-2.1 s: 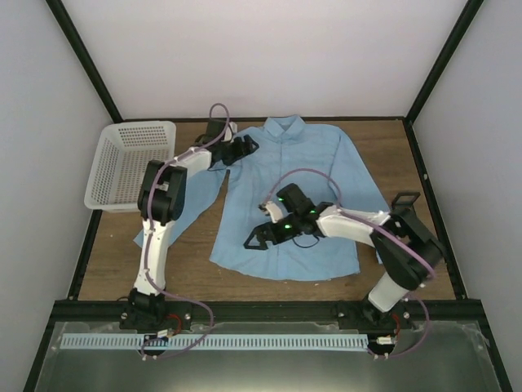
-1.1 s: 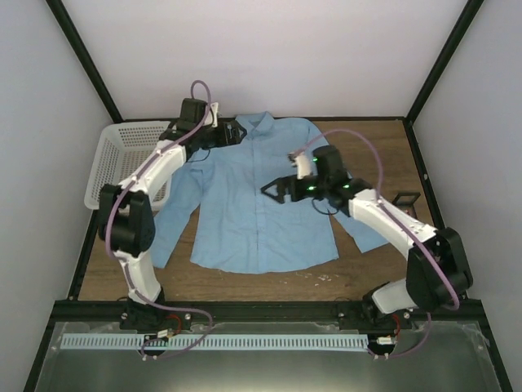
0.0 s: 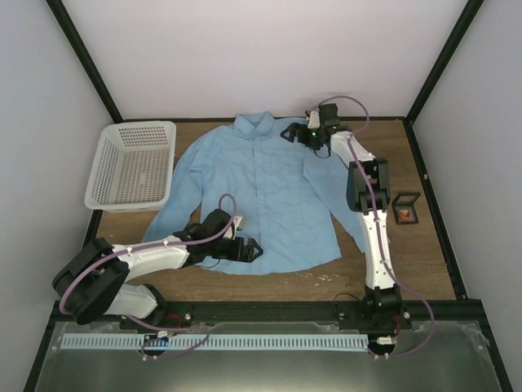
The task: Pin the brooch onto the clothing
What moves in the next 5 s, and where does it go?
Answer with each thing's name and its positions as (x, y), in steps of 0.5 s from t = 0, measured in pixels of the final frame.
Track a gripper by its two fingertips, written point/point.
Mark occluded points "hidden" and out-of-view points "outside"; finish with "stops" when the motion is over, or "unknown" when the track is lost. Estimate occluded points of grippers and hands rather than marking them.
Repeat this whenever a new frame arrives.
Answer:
robot's left gripper: (242, 253)/(263, 254) (243, 266)/(263, 267) (241, 189)/(263, 184) (238, 153)/(259, 146) (227, 163)/(248, 156) (227, 162)/(248, 155) (222, 167)/(243, 160) (229, 208)/(251, 203) (213, 231)/(235, 225) (221, 247)/(242, 241) (210, 249)/(231, 242)
robot's right gripper: (284, 135)/(303, 142) (298, 134)/(319, 141) (296, 127)/(316, 135) (297, 166)/(317, 175) (307, 168)/(329, 177) (300, 185)/(321, 194) (306, 186)/(327, 195) (305, 197)/(325, 207) (314, 207)/(336, 217) (317, 219)/(338, 233) (330, 206)/(352, 222)

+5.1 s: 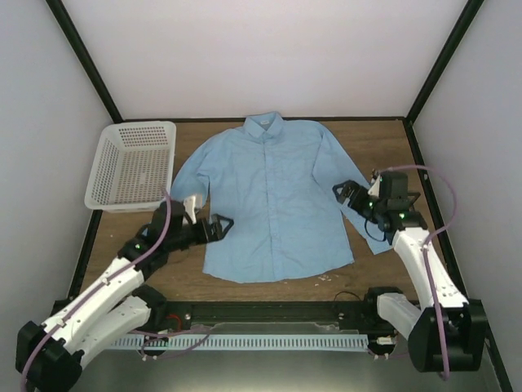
robot's left gripper: (214, 227)/(234, 223) (219, 169)/(242, 174) (221, 183)/(244, 188) (229, 189)/(251, 192) (230, 191)/(251, 192) stops
robot's right gripper: (336, 189)/(360, 205) (390, 190)/(407, 206) (396, 202)/(415, 216) (397, 201)/(417, 215) (397, 206)/(415, 218) (399, 207)/(414, 218) (400, 208)/(415, 219) (399, 208)/(414, 218) (399, 207)/(414, 217) (397, 206)/(411, 216) (390, 204)/(408, 215)

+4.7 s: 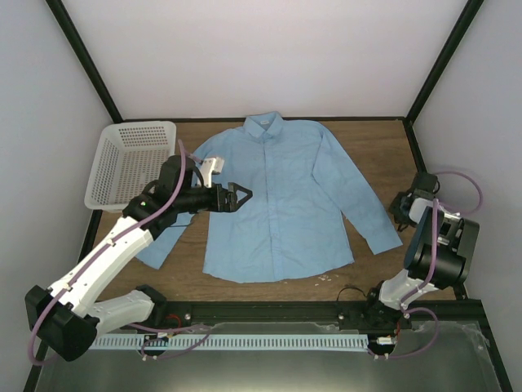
robot's left gripper: (232, 193)/(253, 195) (233, 194)/(254, 195) (233, 194)/(254, 195) (233, 194)/(254, 194) (233, 194)/(254, 194) (228, 203)/(249, 203) (223, 210)/(242, 205) (248, 217)/(260, 212) (259, 216)/(265, 214) (265, 217)/(266, 217) (258, 212)/(258, 212)
robot's right gripper: (394, 206)/(409, 215) (390, 206)/(409, 217) (394, 208)/(410, 216) (396, 208)/(409, 215) (395, 205)/(408, 212) (344, 196)/(358, 198) (268, 211)/(279, 203) (262, 223)/(269, 213) (260, 223)/(267, 212) (260, 223)/(267, 213) (262, 221)/(281, 198)

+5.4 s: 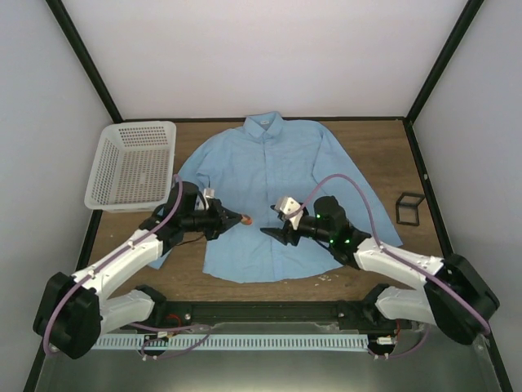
round brooch: (245, 220) (246, 226) (259, 214) (263, 210) (259, 214) (257, 216) (256, 215) (255, 210) (251, 199) (248, 193) (247, 192)
robot's left gripper: (243, 219)/(243, 219) (243, 226)/(243, 226) (237, 229)/(246, 214) (240, 203)/(248, 195) (249, 204)/(255, 204) (258, 212)/(261, 213) (259, 215)/(259, 215) (254, 207)/(254, 207) (249, 194)/(249, 194) (247, 190)/(247, 190) (247, 189)/(247, 189)
robot's right gripper: (262, 229)/(271, 208) (246, 235)/(248, 224) (253, 224)/(254, 222) (272, 205)/(272, 205) (261, 209)/(261, 209) (262, 215)/(262, 214) (262, 216)/(262, 215) (264, 214)/(264, 211) (257, 205)/(257, 205) (253, 201)/(253, 201) (252, 199)/(252, 199)

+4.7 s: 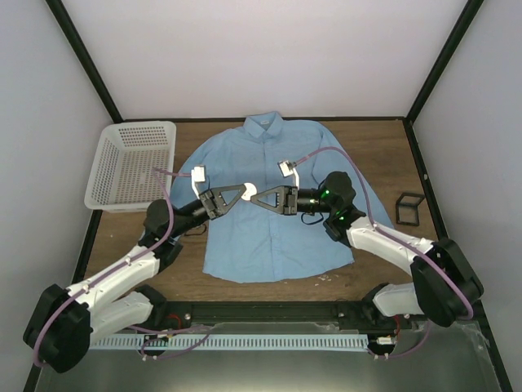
round brooch: (248, 192) (247, 192) (247, 194) (253, 200) (258, 208) (259, 212) (259, 212) (250, 202) (248, 191) stops
robot's left gripper: (247, 189)/(247, 189) (246, 190)/(246, 190) (246, 192)/(246, 192) (241, 190)/(247, 197) (247, 210)/(251, 214) (252, 214)/(255, 217) (255, 214)/(255, 214) (245, 206)/(245, 206) (245, 194)/(245, 194) stops
robot's right gripper: (252, 200)/(252, 200) (251, 198)/(251, 198) (252, 197)/(252, 197) (261, 192)/(261, 192) (264, 211)/(264, 210) (265, 214)/(264, 213) (265, 215)/(264, 214) (269, 220)/(270, 211) (265, 206)/(264, 200) (257, 194)/(255, 192) (256, 192)/(256, 191)

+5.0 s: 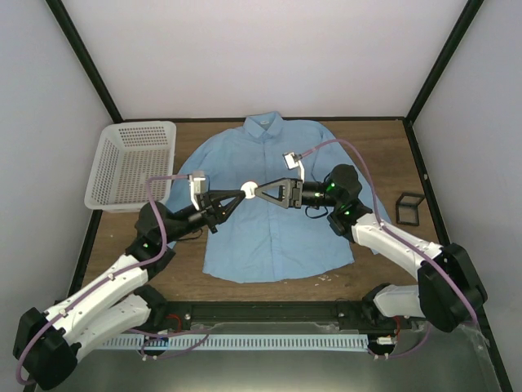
round brooch: (249, 189) (249, 189) (249, 189) (248, 193) (249, 190) (253, 190) (261, 191) (268, 192) (272, 193) stops
robot's left gripper: (246, 195)/(246, 195) (246, 195)/(246, 195) (246, 195)/(246, 195) (245, 197)/(245, 197) (244, 194)/(244, 194) (252, 195)/(252, 195) (263, 193)/(263, 193) (267, 195)/(267, 195) (268, 198)/(268, 198) stops
robot's right gripper: (256, 192)/(255, 191) (252, 193)/(251, 193) (250, 193)/(249, 194) (251, 201)/(250, 200) (268, 200)/(278, 188) (275, 191)/(287, 184) (279, 196)/(285, 188) (282, 194)/(284, 190) (282, 195)/(282, 192) (281, 196)/(281, 194) (281, 197)/(281, 196)

